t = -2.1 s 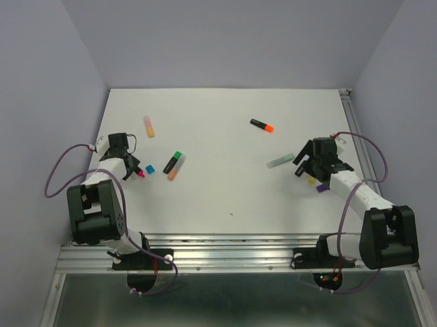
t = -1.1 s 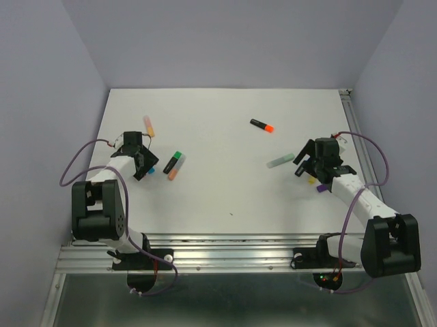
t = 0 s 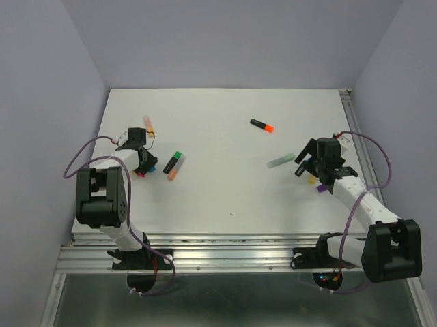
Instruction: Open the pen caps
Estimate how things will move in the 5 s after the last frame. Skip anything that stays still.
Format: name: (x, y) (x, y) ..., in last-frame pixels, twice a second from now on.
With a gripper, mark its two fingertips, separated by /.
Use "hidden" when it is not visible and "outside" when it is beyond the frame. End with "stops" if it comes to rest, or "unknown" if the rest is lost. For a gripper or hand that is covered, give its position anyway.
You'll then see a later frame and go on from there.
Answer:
blue pen cap: (152, 168) (166, 166) (214, 171) (225, 173) (228, 173) (228, 172) (231, 171) (233, 170) hidden (281, 161) hidden
robot's left gripper: (149, 170)/(153, 165) (158, 162)/(163, 158) (214, 172)/(218, 167) (223, 173)/(225, 167) (225, 174)/(228, 169) (226, 173)/(229, 167) (230, 172)/(232, 167) (231, 172)/(234, 166) (226, 180)/(235, 164) (194, 164)/(212, 151) (174, 163)/(194, 154)
robot's right gripper: (300, 158)/(319, 170) (265, 163)/(280, 167) (225, 180)/(236, 173) (221, 180)/(235, 176) (223, 178)/(236, 176) (224, 175)/(235, 174) (226, 170)/(236, 169) (229, 169)/(232, 168) (246, 167)/(249, 168) (296, 177)/(299, 179) (298, 179)/(306, 185)

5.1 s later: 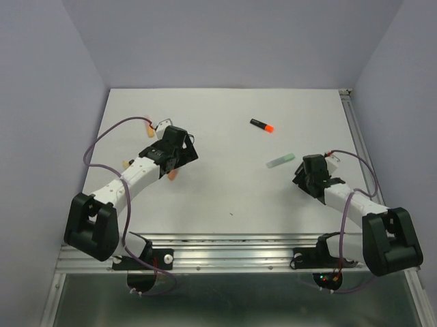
grey highlighter with orange tip: hidden (178, 164) (179, 164) (183, 165) (194, 163) (227, 159) (238, 163) (237, 161) (234, 159) (205, 132) (173, 142)
pale orange pen cap: (173, 174) (173, 174) (174, 175) (179, 176) (195, 175) (227, 174) (236, 179) (237, 178) (235, 176) (235, 200) hidden
robot's left gripper: (172, 164)/(193, 156) (172, 162)/(193, 160) (174, 162)/(191, 161) (181, 165)/(191, 164) (192, 164)/(193, 164) (230, 159)/(232, 158) (239, 160)/(241, 160) (238, 160)/(240, 159) (234, 157)/(236, 156) (200, 119)/(201, 118) (159, 153)/(162, 151)
robot's right gripper: (298, 179)/(307, 186) (288, 168)/(306, 179) (288, 168)/(306, 178) (288, 167)/(306, 177) (285, 167)/(303, 177) (238, 182)/(248, 181) (231, 181)/(239, 180) (228, 179)/(230, 178) (226, 180)/(226, 180) (227, 214)/(228, 213) (255, 185)/(258, 187)

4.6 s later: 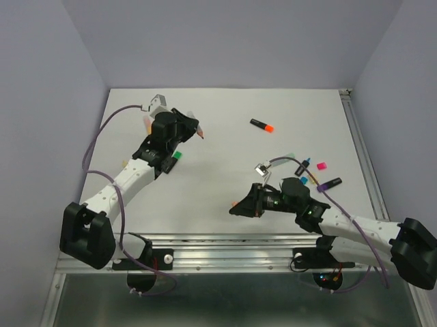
grey highlighter with orange tip: (195, 125) (165, 148) (143, 165) (143, 166) (143, 167) (143, 167) hidden hidden (143, 167) stops
pale orange pen cap: (236, 207) hidden hidden hidden (294, 187) stops
black highlighter with green tip: (171, 164) (171, 164) (171, 164) (171, 164) (171, 164) (171, 164) (175, 165) (179, 165) (203, 170) (236, 182) (252, 187)
green pen cap: (178, 155) (178, 155) (178, 155) (178, 155) (178, 155) (178, 155) hidden hidden (211, 159) (240, 170) (257, 176)
robot's left gripper: (194, 123)/(196, 121) (148, 161)/(151, 159) (138, 162)/(140, 161) (136, 166)/(142, 160) (142, 154)/(160, 142) (163, 160)/(181, 155) (168, 163)/(182, 160) (175, 165)/(183, 164) (192, 171)/(198, 170) (240, 178)/(246, 180) (251, 186)/(257, 188)
robot's right gripper: (228, 210)/(230, 210) (264, 185)/(268, 187) (286, 185)/(291, 186) (292, 186)/(301, 188) (282, 177)/(305, 184) (270, 168)/(291, 172) (270, 170)/(291, 174) (271, 170)/(291, 175) (266, 170)/(286, 174) (253, 164)/(265, 170) (251, 168)/(261, 173)

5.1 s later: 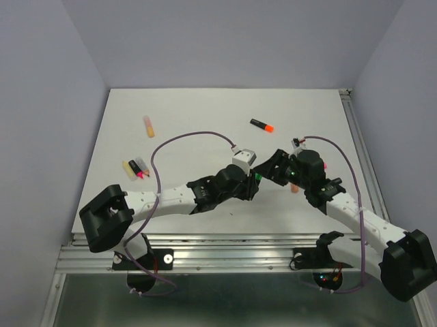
black highlighter with green tip: (253, 187) (255, 187) (252, 190) (266, 162) (271, 146) (267, 166) (262, 176) (260, 179) (260, 180) stops
green pen cap: (258, 176) (259, 176) (257, 180) (272, 152) (276, 135) (270, 153) (264, 163) (262, 164) (262, 165) (262, 171) (264, 168)
robot's left gripper: (252, 185)/(258, 188) (254, 185)/(260, 187) (253, 192)/(259, 194) (258, 213)/(262, 215) (255, 213)/(261, 216) (253, 182)/(270, 190) (259, 179)/(272, 188) (266, 178)/(270, 181) (263, 180)/(266, 185) (264, 186)/(266, 192) (261, 182)/(264, 185)
robot's right gripper: (252, 169)/(260, 173) (255, 173)/(258, 175) (256, 176)/(258, 178) (266, 151)/(269, 153) (274, 128)/(277, 129) (265, 153)/(266, 153) (260, 161)/(260, 162) (261, 160)/(261, 160) (258, 164)/(257, 164) (259, 168)/(258, 168) (264, 159)/(266, 158)

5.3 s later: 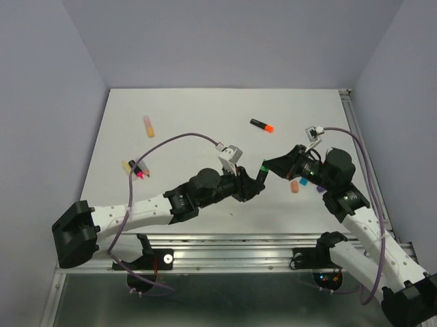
black highlighter with green tip: (260, 181) (249, 186) (253, 170) (260, 161) (260, 181) (255, 184) (246, 190) (239, 204) (240, 192) (241, 189) (241, 187)
green pen cap: (265, 166) (253, 171) (258, 155) (267, 147) (266, 166) (262, 169) (254, 177) (248, 192) (247, 179) (246, 174) (246, 172)
robot's left gripper: (261, 185)/(265, 187) (250, 191)/(253, 194) (252, 219)/(252, 219) (249, 193)/(262, 207) (257, 177)/(273, 190) (267, 179)/(268, 179) (248, 182)/(250, 183) (247, 201)/(249, 202) (251, 186)/(253, 187) (250, 182)/(252, 183) (251, 179)/(253, 180)
robot's right gripper: (264, 160)/(266, 160) (251, 167)/(252, 167) (262, 123)/(262, 123) (266, 145)/(267, 145) (264, 165)/(264, 165) (262, 163)/(262, 163) (247, 140)/(247, 140) (262, 134)/(265, 131) (241, 171)/(246, 162) (240, 166)/(241, 164) (239, 164)/(239, 163)

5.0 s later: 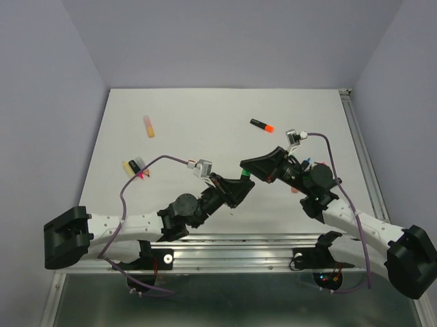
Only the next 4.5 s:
black highlighter with green tip: (241, 187) (233, 193) (234, 196) (240, 203) (244, 197) (248, 190) (250, 187) (245, 188) (233, 206) (224, 191)
green pen cap: (246, 172) (238, 177) (241, 182) (247, 190) (251, 184) (256, 177) (257, 174) (255, 174) hidden hidden
robot's left gripper: (251, 179)/(253, 180) (243, 189)/(244, 190) (245, 215)/(246, 216) (251, 204)/(253, 206) (251, 189)/(254, 191) (258, 185)/(260, 187) (258, 184)/(261, 185) (258, 182)/(260, 183) (242, 207)/(243, 208) (247, 192)/(249, 193)
robot's right gripper: (240, 164)/(240, 163) (230, 171)/(229, 170) (254, 104)/(254, 104) (250, 141)/(255, 139) (254, 172)/(258, 171) (253, 178)/(252, 171) (249, 175)/(249, 171) (247, 170)/(247, 170) (253, 123)/(254, 123) (259, 127)/(260, 127)

